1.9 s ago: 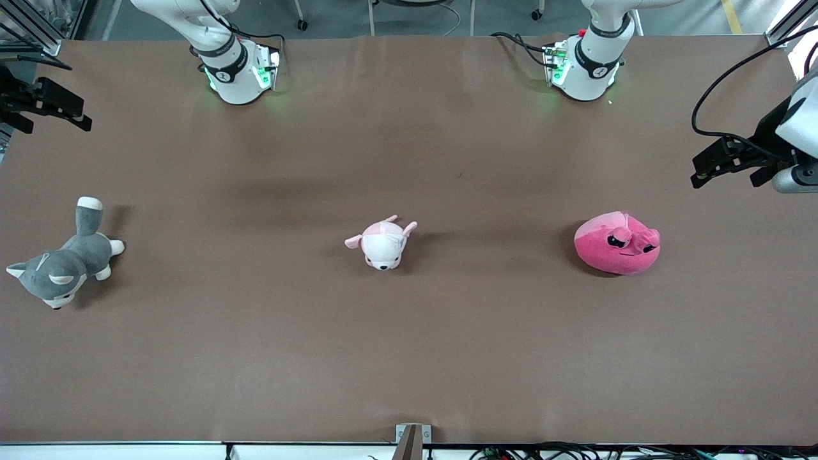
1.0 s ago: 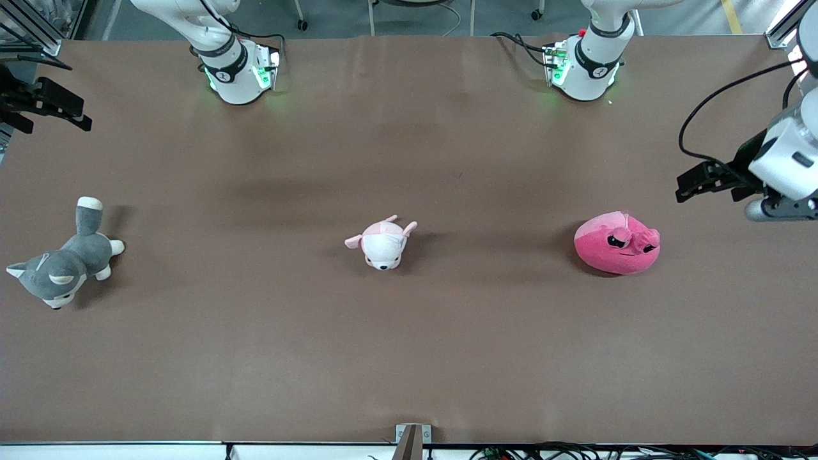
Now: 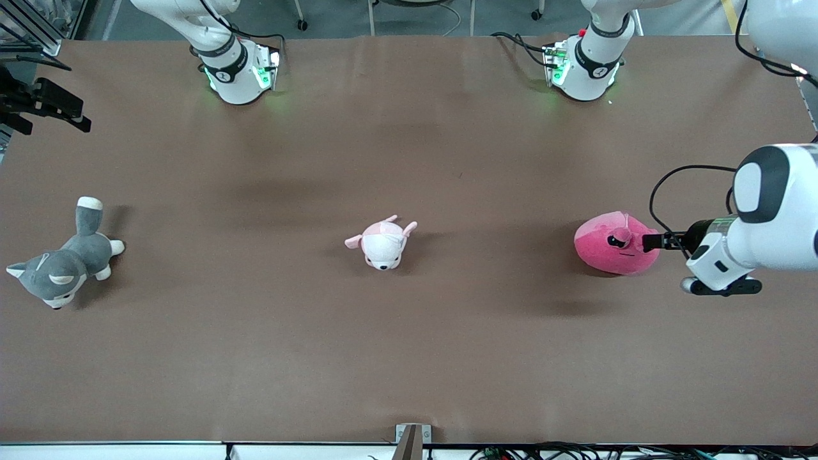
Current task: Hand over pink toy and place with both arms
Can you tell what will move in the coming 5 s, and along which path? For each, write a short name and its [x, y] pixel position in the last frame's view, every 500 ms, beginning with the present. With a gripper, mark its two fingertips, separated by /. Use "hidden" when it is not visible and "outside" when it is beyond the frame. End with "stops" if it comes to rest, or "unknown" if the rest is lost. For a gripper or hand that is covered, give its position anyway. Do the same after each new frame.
bright pink round plush toy: [617, 243] [617, 243] [619, 245] [621, 249] [609, 241] [566, 216] [467, 186] [381, 155] [335, 156] [327, 157] [328, 160]
robot's left gripper: [647, 241]/[687, 240] [636, 243]/[674, 242] [633, 240]/[664, 238] [644, 238]/[650, 238] [646, 231]/[652, 231] [583, 192]/[589, 191] [474, 152]/[480, 150] [387, 123]/[393, 121] [333, 124]/[338, 122] [324, 128]/[329, 126] [325, 131]/[330, 129]
robot's right gripper: [34, 130]/[87, 127] [34, 130]/[87, 127] [34, 130]/[87, 127] [34, 130]/[87, 127] [34, 130]/[87, 127] [32, 131]/[85, 128] [45, 155]/[94, 153] [82, 185]/[125, 192] [193, 151]/[223, 182] [251, 123]/[272, 161] [286, 118]/[306, 153]

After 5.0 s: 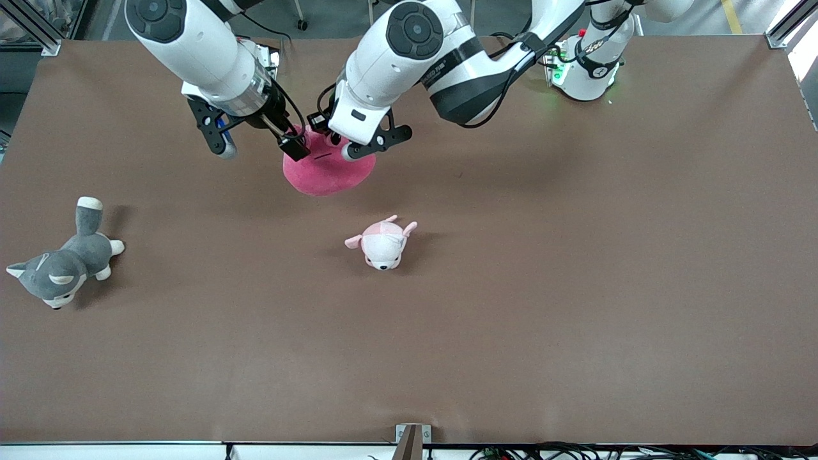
bright pink round plush toy: [329, 160] [330, 157] [328, 158] [319, 165] [292, 183] [245, 209] [222, 222] [219, 227] [219, 234] stops
robot's left gripper: [325, 131]/[330, 129] [325, 131]/[330, 129] [325, 131]/[330, 129] [318, 130]/[333, 125] [321, 101]/[364, 91] [417, 78]/[467, 73] [542, 93]/[597, 100] [645, 140]/[698, 148] [668, 170]/[721, 176] [703, 173]/[758, 176] [731, 176]/[786, 175]
robot's right gripper: [287, 117]/[306, 152] [295, 123]/[308, 146] [299, 135]/[302, 141] [297, 135]/[300, 141] [272, 159]/[275, 165] [219, 191]/[222, 196] [197, 206]/[199, 209] [194, 215]/[197, 218] [178, 225]/[195, 239] [109, 235]/[147, 240] [58, 215]/[104, 219]

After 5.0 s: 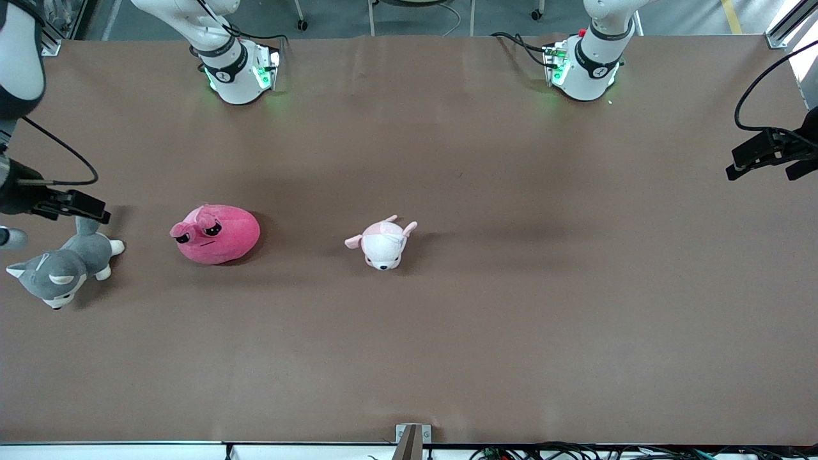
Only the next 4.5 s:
robot's right gripper: [62, 217]/[107, 220] [60, 217]/[106, 220] [69, 217]/[115, 220] [54, 189]/[102, 191] [41, 159]/[91, 162] [34, 129]/[85, 131] [35, 123]/[85, 124] stops

